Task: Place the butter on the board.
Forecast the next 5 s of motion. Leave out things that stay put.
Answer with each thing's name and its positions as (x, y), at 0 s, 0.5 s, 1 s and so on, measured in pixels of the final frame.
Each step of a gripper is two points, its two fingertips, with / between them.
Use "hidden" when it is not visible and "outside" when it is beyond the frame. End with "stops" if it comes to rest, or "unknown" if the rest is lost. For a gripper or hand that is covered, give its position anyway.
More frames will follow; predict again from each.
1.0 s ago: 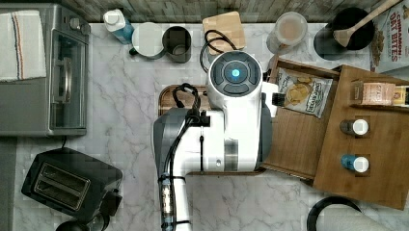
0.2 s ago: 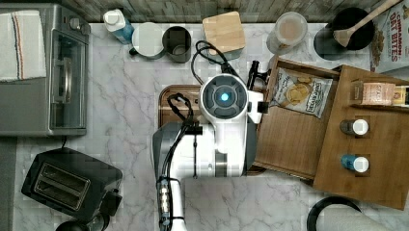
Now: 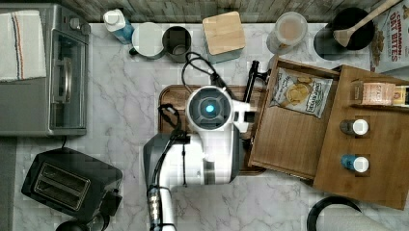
gripper: (201, 128)/(198, 123) (173, 148)/(170, 143) (171, 157)/(167, 153) (167, 157)/(164, 152) (171, 161)/(158, 144) (173, 163)/(158, 143) stops

